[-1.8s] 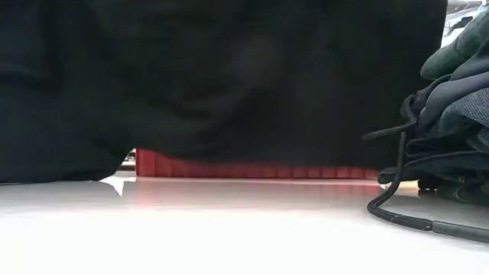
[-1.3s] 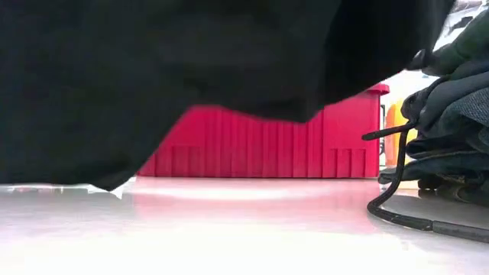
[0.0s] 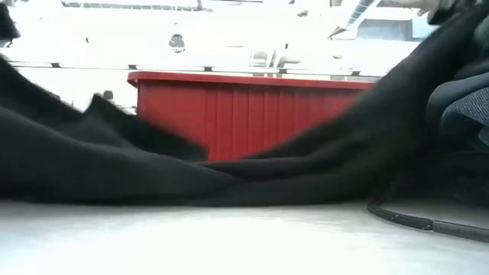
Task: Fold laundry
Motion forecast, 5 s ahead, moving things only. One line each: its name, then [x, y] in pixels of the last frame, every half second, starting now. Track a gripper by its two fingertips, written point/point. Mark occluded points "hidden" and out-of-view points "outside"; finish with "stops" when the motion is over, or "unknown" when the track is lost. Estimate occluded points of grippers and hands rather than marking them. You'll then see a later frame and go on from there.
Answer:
black garment: [244, 149] [252, 153] [254, 156] [256, 160] [256, 160] [256, 160] [253, 157] [249, 152] [235, 138] [223, 128] [225, 144]
left gripper: outside outside outside [21, 126]/[64, 108] [55, 120]/[75, 97] [36, 142]/[45, 131] [32, 138]/[39, 133] [36, 126]/[42, 124] outside outside [6, 89]/[12, 87]
right gripper: [461, 31]/[468, 31] outside outside [410, 82]/[428, 80] [388, 113]/[408, 114] [376, 143]/[392, 144] [379, 139]/[392, 139] [385, 126]/[394, 126] [423, 106]/[430, 106] [460, 93]/[466, 93] [402, 113]/[408, 113]

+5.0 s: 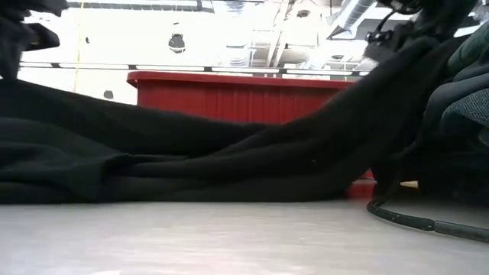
black garment: [225, 144] [222, 137] [222, 139] [224, 144] [227, 148] [235, 151] [244, 154] [247, 156] [248, 158] [248, 158] [240, 163]
black drawstring: [405, 191] [393, 182] [393, 181] [393, 180] [393, 180] [393, 180] [393, 180] [392, 178] stops
left gripper: [6, 89]/[12, 87] [32, 97]/[38, 95] [51, 93]/[56, 92] [62, 102]/[67, 100] [112, 94]/[117, 91] [141, 99]/[146, 96] [133, 113]/[138, 111] [117, 120]/[123, 119] [112, 107]/[118, 106] [107, 118]/[115, 117] [83, 173]/[98, 172]
right gripper: [402, 113]/[408, 113] [394, 116]/[400, 116] [385, 114]/[391, 114] [365, 125]/[371, 125] [353, 134]/[359, 134] [350, 132]/[356, 132] [356, 139]/[363, 139] [358, 127]/[370, 128] [369, 110]/[387, 111] [392, 108]/[413, 108] [400, 140]/[414, 140]

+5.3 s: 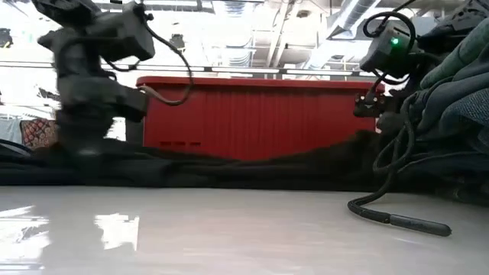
black garment: [228, 170] [228, 168] [228, 168] [228, 168] [228, 168] [228, 168] [228, 168] [228, 168] [221, 163] [202, 153] [191, 147]
left gripper: [79, 177]/[95, 177] [37, 178]/[51, 178] [25, 171]/[38, 170] [33, 157]/[46, 156] [101, 131]/[106, 130] [155, 162]/[167, 160] [165, 170]/[175, 169] [157, 172]/[165, 171] [146, 154]/[155, 152] [105, 113]/[113, 111] [41, 97]/[50, 95]
right gripper: [397, 167]/[408, 167] [366, 146]/[375, 147] [358, 143]/[366, 145] [364, 153]/[373, 155] [360, 148]/[368, 149] [358, 148]/[366, 149] [358, 148]/[366, 150] [359, 148]/[367, 150] [363, 145]/[371, 147] [363, 141]/[371, 142] [352, 144]/[366, 146]

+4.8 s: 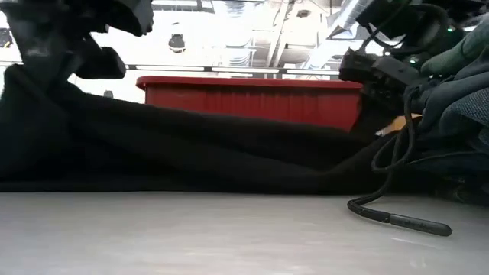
black garment: [191, 147] [191, 147] [191, 147] [191, 147] [197, 141] [206, 113] [215, 94] [223, 91] [218, 101] [196, 131] [185, 144]
right gripper: [353, 141]/[362, 143] [351, 148]/[371, 151] [350, 157]/[371, 159] [342, 160]/[356, 162] [393, 112]/[400, 112] outside outside outside outside [370, 89]/[378, 91] [369, 124]/[378, 125]

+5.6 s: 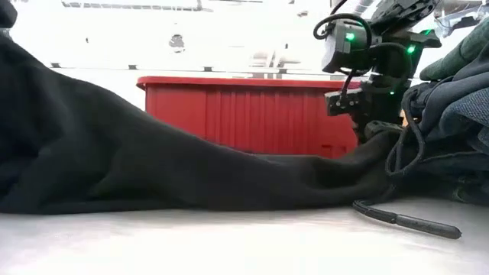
black garment: [172, 159] [180, 171] [182, 172] [181, 175] [180, 176] [180, 176] [180, 176] [182, 175] [187, 173] stops
right gripper: [368, 165]/[377, 165] [373, 171]/[382, 171] [373, 172]/[382, 172] [375, 171]/[385, 171] [372, 148]/[386, 147] [410, 136]/[424, 135] [427, 150]/[439, 150] [431, 149]/[442, 149] [443, 136]/[452, 136] [436, 120]/[444, 120] [453, 112]/[463, 112]

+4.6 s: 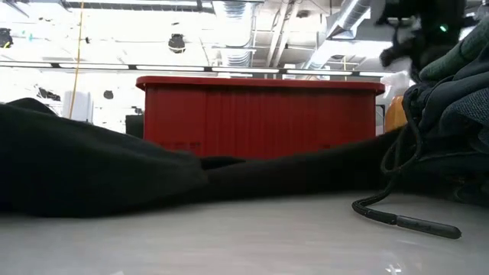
black garment: [195, 170] [189, 173] [191, 173] [186, 175] [183, 176] [183, 175] [185, 173] [191, 171] [198, 169] [200, 169] [194, 170]
left gripper: outside outside outside outside outside outside [11, 159]/[33, 158] [10, 164]/[30, 163] [10, 169]/[26, 167] [28, 157]/[47, 153] [74, 118]/[105, 110]
right gripper: [432, 116]/[440, 116] [458, 111]/[469, 111] [474, 134]/[483, 134] [452, 124]/[463, 124] [401, 123]/[412, 122] [345, 145]/[357, 144] [355, 166]/[373, 168] [380, 165]/[397, 166] [405, 165]/[420, 165] [400, 151]/[424, 150] [350, 117]/[400, 115]

